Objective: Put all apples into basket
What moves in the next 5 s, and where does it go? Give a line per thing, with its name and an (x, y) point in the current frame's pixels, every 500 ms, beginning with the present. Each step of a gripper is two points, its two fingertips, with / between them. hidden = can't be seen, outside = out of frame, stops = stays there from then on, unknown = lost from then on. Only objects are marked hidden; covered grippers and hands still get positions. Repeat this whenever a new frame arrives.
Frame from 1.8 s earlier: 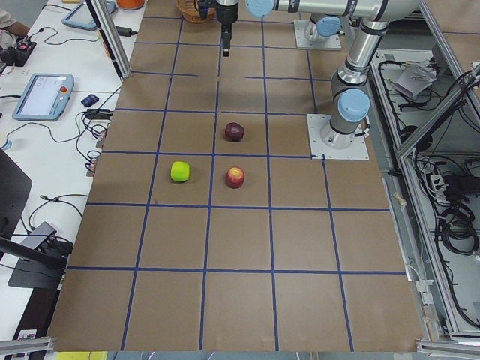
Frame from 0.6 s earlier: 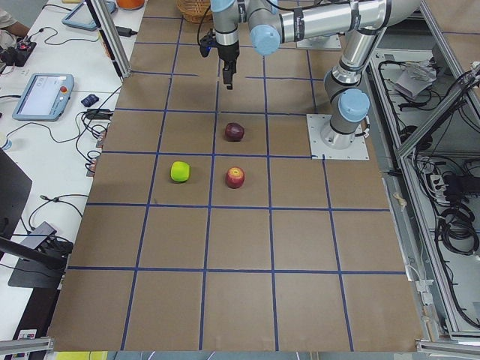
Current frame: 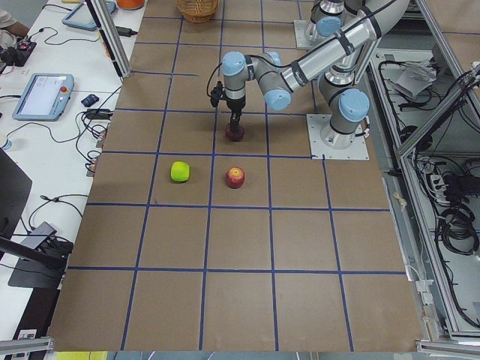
dark red apple: (234, 132) (231, 126) (227, 120) (224, 114) (223, 93) (222, 72) stops
robot's left gripper: (236, 130)/(239, 115) (236, 141)/(239, 126) (232, 141)/(234, 127) (224, 123)/(224, 110) (222, 89)/(218, 76) (226, 79)/(222, 68) (219, 75)/(216, 61) (215, 83)/(215, 68) (215, 114)/(220, 99) (223, 164)/(230, 147) (231, 182)/(238, 165)
robot's right gripper: outside outside outside outside outside outside (227, 4)/outside (228, 20)/(227, 10) (226, 44)/(222, 34) (226, 62)/(221, 53) (225, 74)/(220, 64)

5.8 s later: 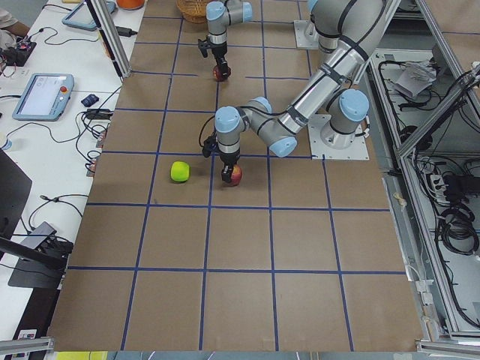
red-yellow apple: (233, 175) (227, 135) (221, 94) (219, 80) (218, 72) (212, 71) stops
robot's left gripper: (229, 182)/(234, 168) (227, 149)/(229, 136) (221, 102)/(219, 90) (222, 80)/(219, 69) (220, 78)/(217, 68) (215, 75)/(211, 62) (208, 86)/(207, 72) (202, 114)/(207, 99) (199, 159)/(205, 141) (182, 177)/(189, 159) (177, 174)/(183, 158)
robot's right gripper: (225, 78)/(220, 69) (215, 50)/(213, 42) (201, 4)/outside outside outside outside outside outside outside (198, 16)/(202, 8) (204, 52)/(208, 42)

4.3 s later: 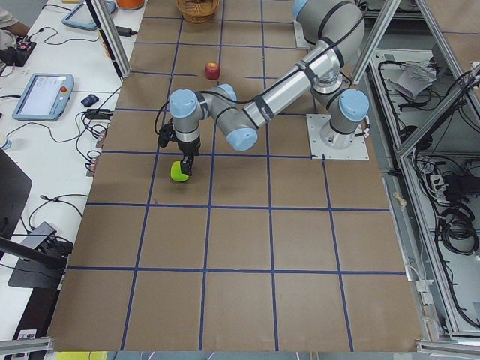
red-yellow apple: (212, 71) (212, 71) (212, 71) (212, 71) (212, 71) (209, 67) (199, 42) hidden hidden hidden hidden
green apple: (180, 171) (180, 171) (180, 171) (179, 173) (179, 175) (180, 180) (183, 169) (196, 131) (207, 99) (212, 87) (217, 75)
robot's left gripper: (189, 175)/(195, 157) (179, 174)/(185, 157) (176, 176)/(183, 159) (176, 179)/(183, 162) (174, 183)/(181, 166) (173, 189)/(180, 172) (174, 180)/(181, 164) (187, 143)/(190, 128) (208, 101)/(205, 89) (223, 79)/(219, 69) (223, 75)/(218, 64)
robot's right gripper: outside (201, 36)/(206, 27) (206, 61)/(210, 52) (209, 70)/(213, 60) (211, 75)/(215, 65) (210, 73)/(213, 66) (194, 36)/(199, 30) outside outside outside (198, 0)/outside

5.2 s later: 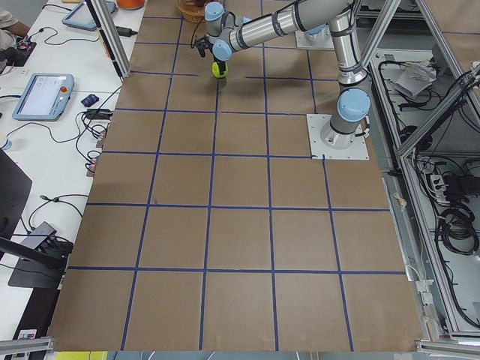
green apple: (220, 70) (220, 70) (220, 70) (220, 70) (220, 70) (220, 70) (220, 70) (219, 72) (219, 73) (207, 50) hidden
robot's left gripper: (222, 75)/(216, 63) (220, 71)/(215, 58) (225, 62)/(221, 48) (229, 59)/(227, 44) stops
robot's right gripper: (199, 1)/outside outside outside (201, 27)/(199, 19) (213, 49)/(211, 40) (218, 62)/(218, 52) (220, 69)/(220, 59) (222, 76)/(221, 67) (221, 79)/(221, 70) (209, 63)/(210, 54) (192, 13)/(197, 5)

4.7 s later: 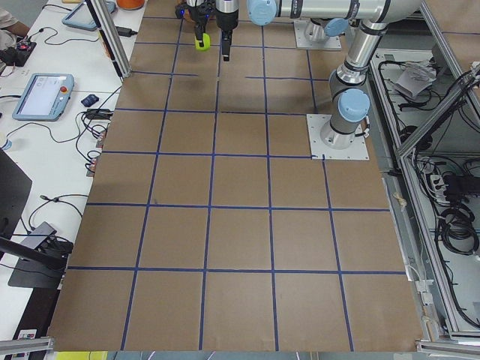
green apple: (203, 42) hidden (193, 0) (195, 1) (199, 2) stops
robot's right gripper: (202, 45)/(204, 37) (193, 2)/outside outside (194, 6)/outside (198, 7)/outside outside outside outside outside outside outside

